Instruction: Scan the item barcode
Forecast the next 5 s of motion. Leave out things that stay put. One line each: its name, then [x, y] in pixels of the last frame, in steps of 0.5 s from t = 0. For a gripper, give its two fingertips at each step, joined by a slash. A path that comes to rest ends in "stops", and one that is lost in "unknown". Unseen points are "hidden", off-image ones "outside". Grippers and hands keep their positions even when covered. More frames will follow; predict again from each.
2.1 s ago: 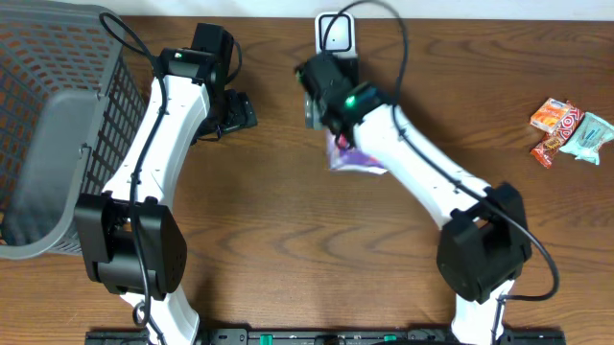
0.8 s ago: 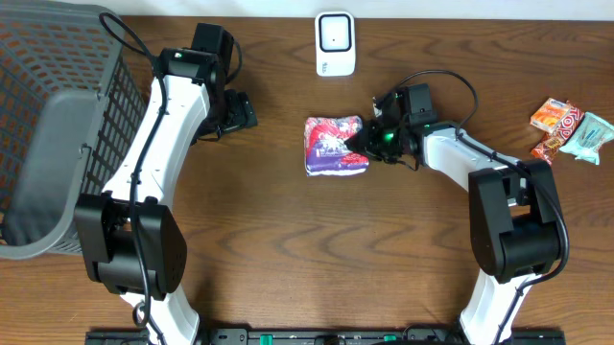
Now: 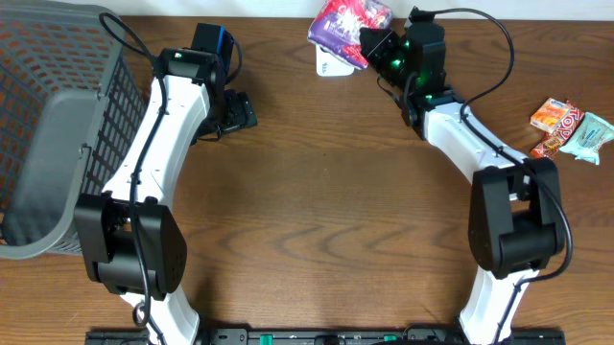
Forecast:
purple and red packet: [349, 30] [346, 34] [402, 35] [543, 94] [548, 111] stops
right gripper: [362, 44]/[363, 32] [356, 52]/[359, 38] [421, 45]/[428, 33] [562, 97]/[570, 87] [586, 108]/[584, 101] [585, 140]/[567, 115] [508, 222]/[466, 192] [500, 242]/[458, 210] [492, 261]/[449, 227] [484, 281]/[440, 245] [444, 258]/[412, 217]

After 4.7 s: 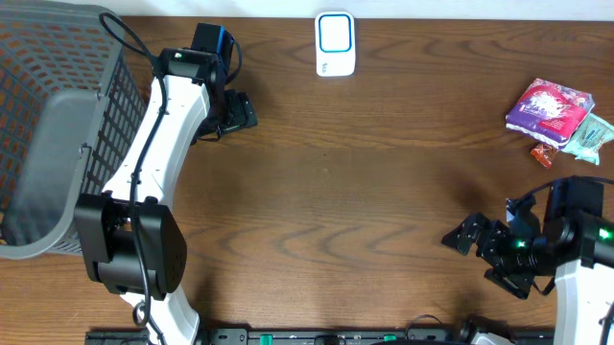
right gripper: [485, 275]/[441, 241] [416, 246]/[392, 200] [418, 244]/[396, 197] [428, 250]/[411, 200] [438, 256]/[426, 204] [445, 211]/[507, 210] [438, 204]/[499, 198] [436, 197]/[494, 189] stops

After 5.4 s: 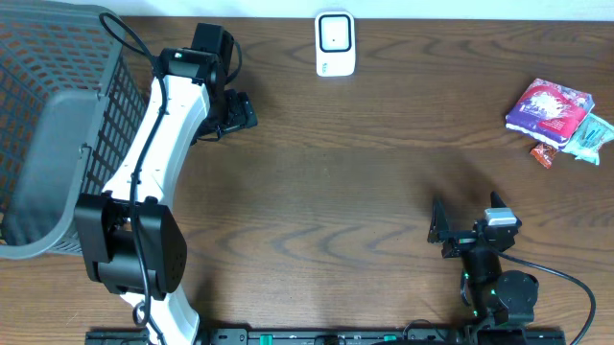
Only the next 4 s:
left gripper: [245, 96]/[254, 123] [241, 102]/[252, 131] [224, 171]/[237, 202] [191, 182]/[226, 195] [163, 192]/[216, 191] [157, 194]/[211, 194] stops

